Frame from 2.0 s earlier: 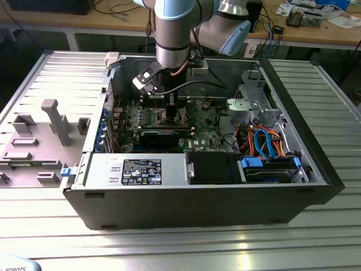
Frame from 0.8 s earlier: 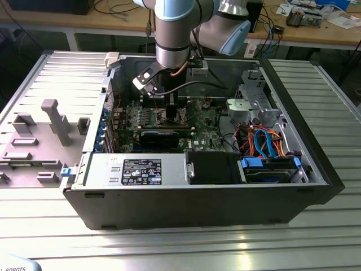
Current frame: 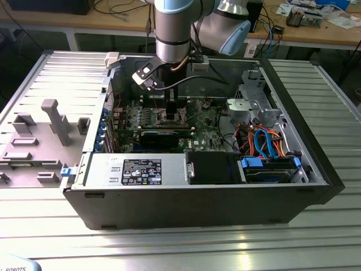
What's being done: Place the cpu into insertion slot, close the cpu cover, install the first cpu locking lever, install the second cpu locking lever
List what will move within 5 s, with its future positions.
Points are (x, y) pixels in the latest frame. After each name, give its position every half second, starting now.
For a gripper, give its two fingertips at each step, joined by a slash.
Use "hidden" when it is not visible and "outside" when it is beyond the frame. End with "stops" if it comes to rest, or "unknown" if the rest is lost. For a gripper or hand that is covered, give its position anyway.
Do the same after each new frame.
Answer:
gripper: (171, 121)/(170, 110) (172, 118)/(172, 114) (172, 113)/(172, 113) (172, 111)/(172, 111) (172, 111)/(172, 111) (173, 111)/(173, 111) (173, 110)/(173, 110) stops

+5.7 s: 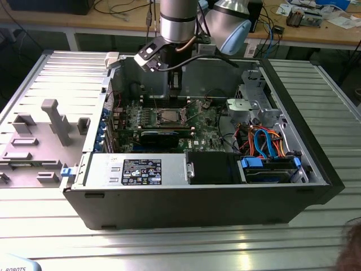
gripper: (173, 105)/(173, 105) (173, 102)/(173, 102) (174, 99)/(174, 99) (175, 98)/(175, 98) (178, 98)/(178, 98) (181, 98)/(181, 98) (184, 98)/(184, 97) (188, 97)/(188, 97) (191, 97)/(191, 97) (196, 97)/(196, 97) (201, 97)/(201, 97)

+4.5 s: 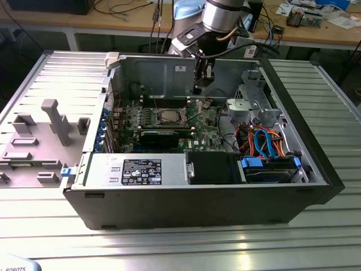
gripper: (196, 97)/(196, 97) (201, 97)/(201, 97) (204, 97)/(204, 97) (207, 98)/(207, 98) (211, 98)/(211, 98) (211, 98)/(211, 98) (211, 99)/(211, 98) (210, 99)/(210, 98) stops

